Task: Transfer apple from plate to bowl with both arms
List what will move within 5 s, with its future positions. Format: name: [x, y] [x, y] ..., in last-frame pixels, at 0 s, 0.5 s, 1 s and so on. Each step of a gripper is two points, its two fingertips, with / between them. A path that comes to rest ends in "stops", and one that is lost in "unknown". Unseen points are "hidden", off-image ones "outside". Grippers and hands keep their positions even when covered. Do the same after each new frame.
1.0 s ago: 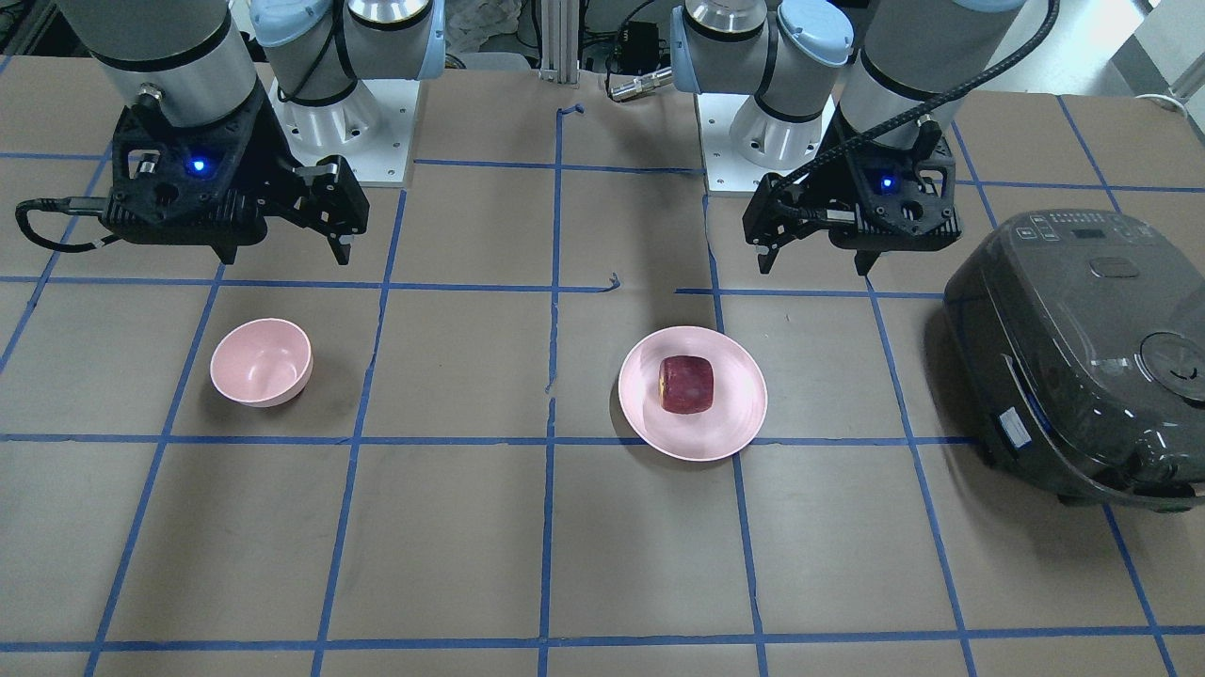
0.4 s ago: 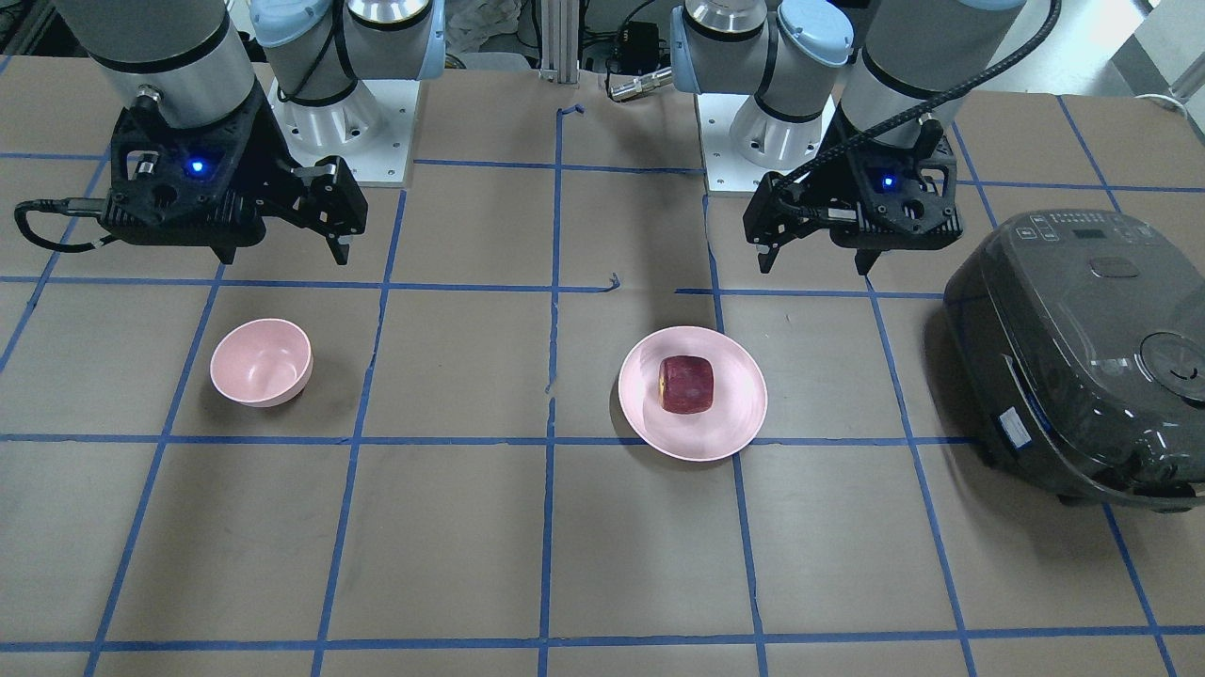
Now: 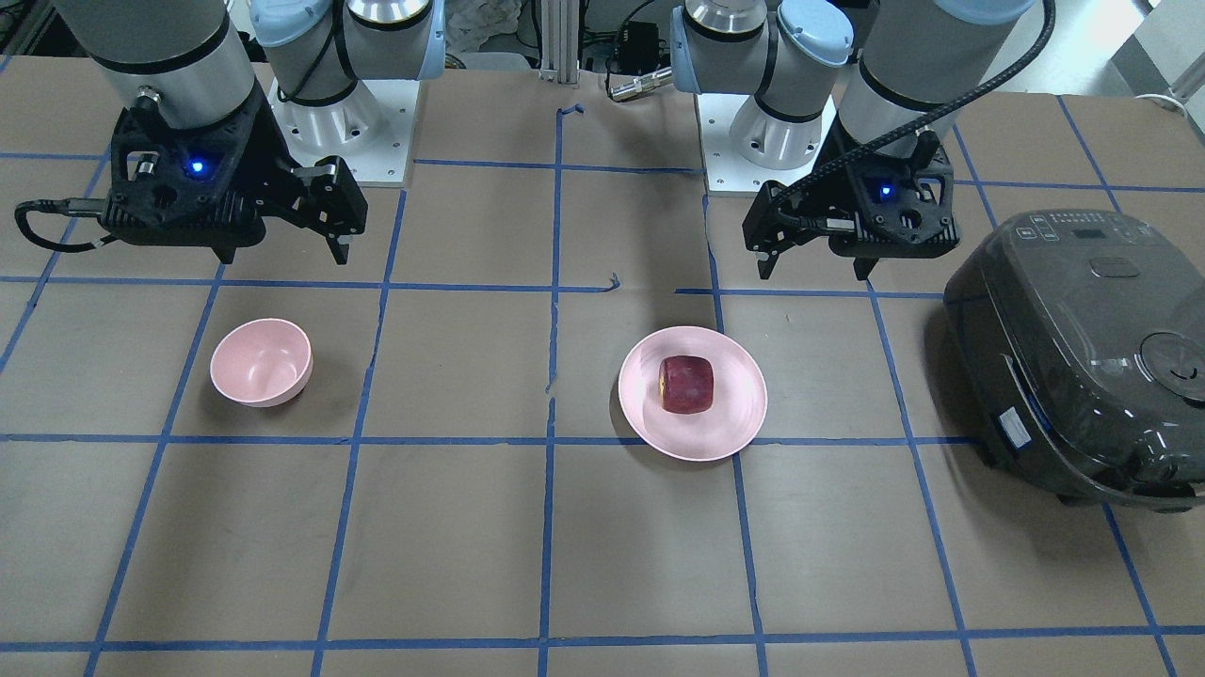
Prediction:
dark red apple: [685, 384] [685, 384] [685, 384] [685, 384] [685, 384] [685, 384] [685, 384] [687, 385] [689, 385] [663, 381] [586, 374]
small pink bowl: [260, 363] [260, 363] [260, 363] [260, 363] [260, 363] [260, 364] [264, 370] [360, 367] [456, 363] stops
robot's left gripper: [855, 272]/[768, 273] [859, 263]/[770, 264] [857, 261]/[769, 261] [849, 272]/[763, 272] [801, 320]/[723, 318] [742, 358]/[672, 359] [725, 378]/[658, 379] [718, 388]/[661, 389] [715, 388]/[667, 388] [696, 380]/[648, 380] [610, 373]/[561, 375]
robot's right gripper: [339, 256]/[236, 255] [302, 266]/[199, 263] [215, 275]/[111, 271] [187, 323]/[94, 320] [226, 360]/[156, 356] [249, 371]/[202, 370] [230, 377]/[225, 377] [339, 382]/[335, 382] [415, 365]/[412, 365] [424, 377]/[381, 376] [395, 336]/[308, 331]

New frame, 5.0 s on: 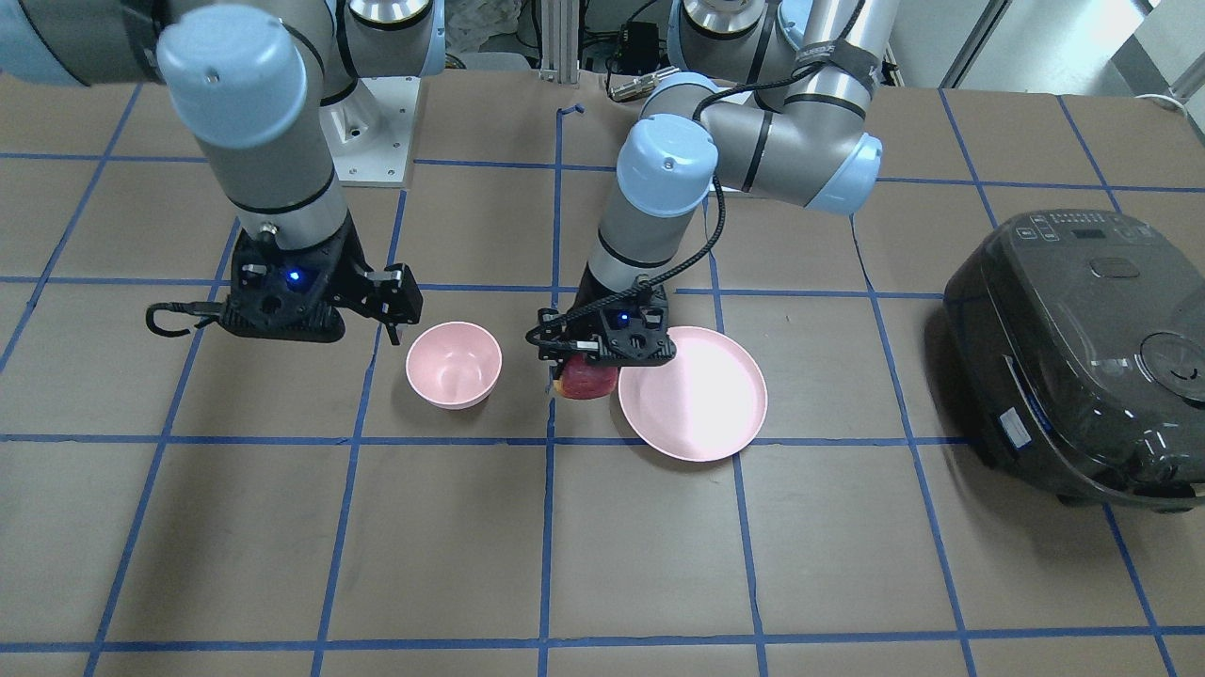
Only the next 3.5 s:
dark red apple: [586, 374] [516, 370] [466, 367] stops
robot's left gripper: [610, 373]/[561, 375] [517, 366]/[466, 369] [488, 364]/[439, 368] [495, 369]/[445, 375] [511, 364]/[438, 368] [639, 363]/[564, 363] [807, 310]/[725, 310] [881, 256]/[790, 256]
robot's right gripper: [395, 336]/[308, 331] [370, 273]/[274, 265] [361, 259]/[264, 251] stops

